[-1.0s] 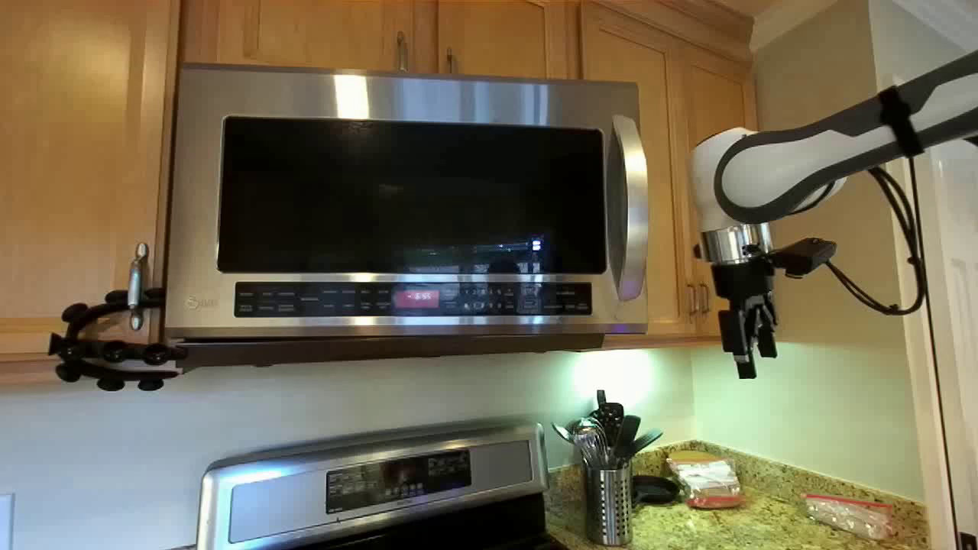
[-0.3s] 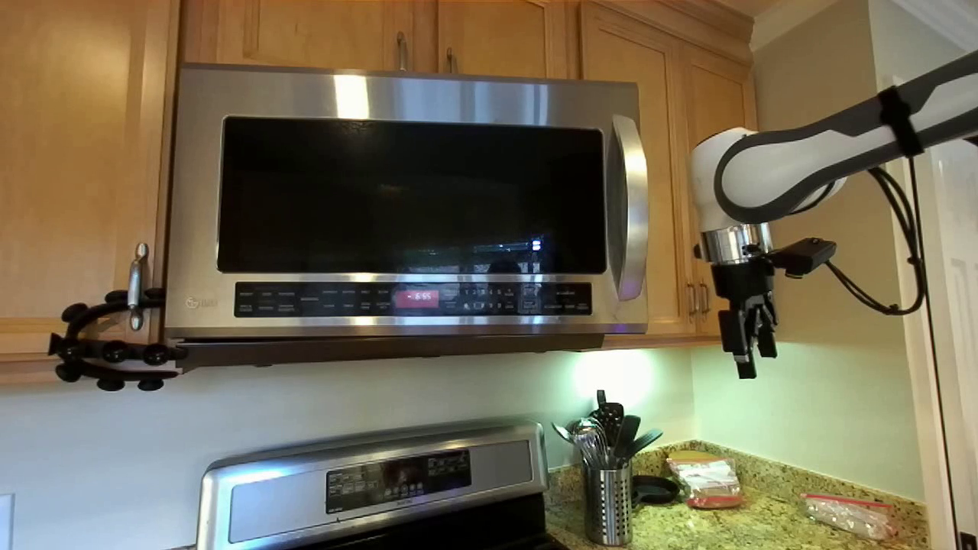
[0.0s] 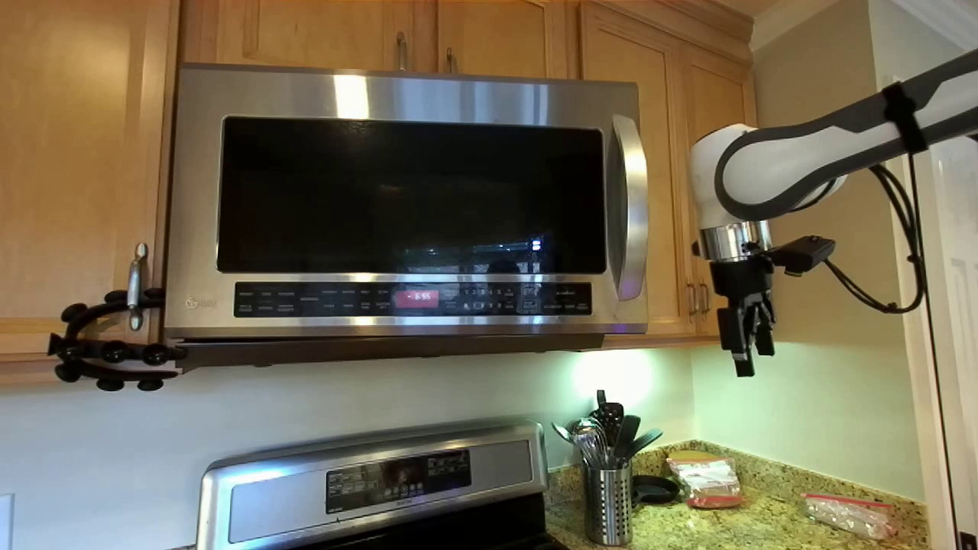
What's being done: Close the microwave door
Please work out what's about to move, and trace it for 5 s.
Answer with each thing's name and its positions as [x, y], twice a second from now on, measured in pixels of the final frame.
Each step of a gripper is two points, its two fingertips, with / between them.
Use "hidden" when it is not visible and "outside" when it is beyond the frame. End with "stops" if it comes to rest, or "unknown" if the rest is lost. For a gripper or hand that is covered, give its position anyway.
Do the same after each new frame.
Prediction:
stainless steel microwave door: [410, 203] [410, 203] [410, 203] [410, 203] [407, 206] [399, 211] [388, 218] stops
gripper: [766, 355]/[747, 374] [757, 326]/[741, 347] [727, 314]/[716, 327] [691, 299]/[689, 301] [638, 290]/[637, 291] [601, 297]/[600, 297] [584, 307]/[583, 308] [572, 312]/[571, 313] [576, 317]/[575, 318] [593, 331]/[592, 332] [612, 353]/[611, 353]

